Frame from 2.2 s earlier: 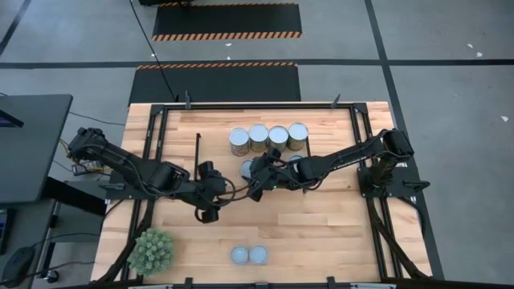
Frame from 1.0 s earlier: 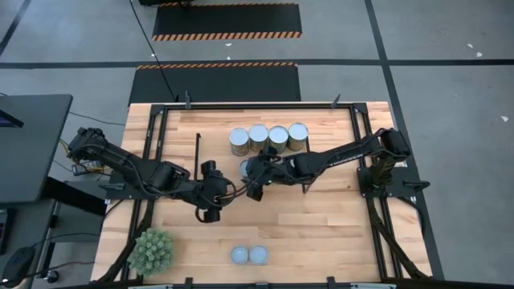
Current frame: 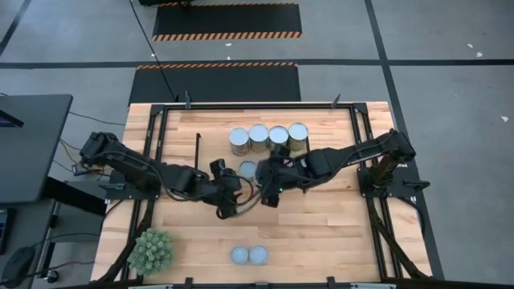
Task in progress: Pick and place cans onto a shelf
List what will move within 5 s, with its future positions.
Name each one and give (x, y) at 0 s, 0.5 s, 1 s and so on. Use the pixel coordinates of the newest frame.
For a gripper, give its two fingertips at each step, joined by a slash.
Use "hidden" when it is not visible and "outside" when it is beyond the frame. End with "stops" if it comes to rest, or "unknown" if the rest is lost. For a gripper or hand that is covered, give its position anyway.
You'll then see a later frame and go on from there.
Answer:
small can with orange label: (248, 170) (260, 167) (267, 165) stops
robot's left gripper: (238, 179)/(242, 193) (251, 175)/(257, 188) (261, 176)/(265, 189) (254, 219)/(253, 233) (241, 228)/(241, 244) (235, 236)/(235, 252) (231, 233)/(230, 249) (226, 229)/(226, 245) (250, 243)/(249, 263) (266, 241)/(262, 261) (258, 242)/(256, 253)
robot's right gripper: (256, 185)/(262, 163) (274, 195)/(282, 174) (291, 203)/(299, 181) (294, 243)/(294, 220) (281, 258)/(276, 233) (264, 262)/(258, 237) (255, 269)/(249, 245) (255, 267)/(249, 242) (282, 259)/(277, 235) (295, 270)/(292, 245) (294, 270)/(292, 246)

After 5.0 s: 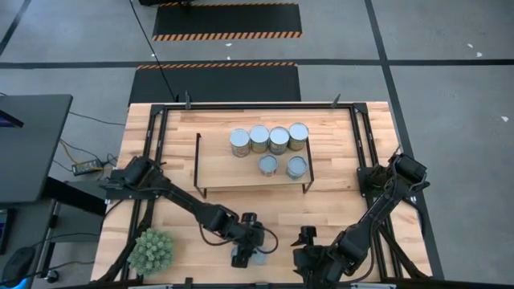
small can with green label: (258, 254) (253, 254) (253, 235) (251, 224) (251, 195) (251, 167) (255, 166) stops
robot's left gripper: (258, 242)/(256, 253) (255, 245)/(255, 246) (254, 228)/(254, 229) (253, 215)/(253, 215) (248, 178)/(248, 178) (247, 157)/(247, 158) (251, 157)/(252, 158) (250, 155)/(255, 160) (247, 166)/(251, 176) (239, 225)/(240, 240) (235, 238)/(235, 255)
robot's right gripper: (294, 270)/(292, 246) (294, 270)/(292, 246) (297, 265)/(296, 242) (297, 256)/(298, 233) (295, 250)/(296, 227) (293, 249)/(296, 226) (290, 249)/(293, 225) (287, 249)/(290, 226) (290, 252)/(292, 229) stops

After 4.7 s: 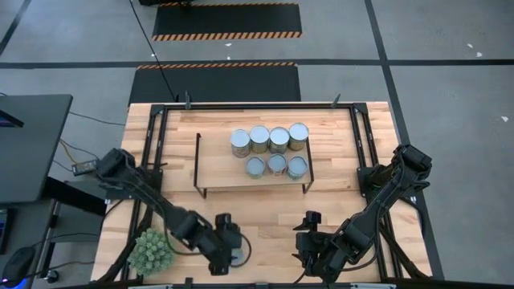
small silver-topped can: (234, 253) hidden hidden (238, 197) (236, 173) (235, 169) (234, 170) (236, 170) stops
robot's left gripper: (237, 238)/(237, 256) (234, 239)/(235, 252) (234, 245)/(234, 246) (234, 216)/(234, 216) (232, 168)/(232, 168) (230, 161)/(233, 163) (225, 161)/(230, 168) (222, 170)/(225, 176) (227, 172)/(229, 179) (223, 164)/(224, 166) (214, 154)/(214, 154)
robot's right gripper: (293, 254)/(294, 230) (292, 256)/(293, 232) (293, 258)/(293, 234) (293, 257)/(294, 233) (292, 256)/(293, 232) (293, 242)/(295, 218) (296, 229)/(299, 206) (296, 230)/(299, 206) (307, 217)/(313, 196) (323, 192)/(325, 178) (324, 166)/(325, 160)

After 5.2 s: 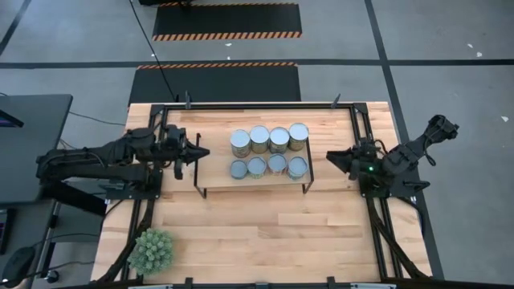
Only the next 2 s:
robot's left gripper: (211, 152)/(211, 152) (201, 151)/(201, 151) (194, 148)/(194, 148) (200, 162)/(200, 162) (200, 159)/(200, 160)
robot's right gripper: (326, 156)/(327, 152) (327, 149)/(327, 148) (327, 148)/(327, 147) stops

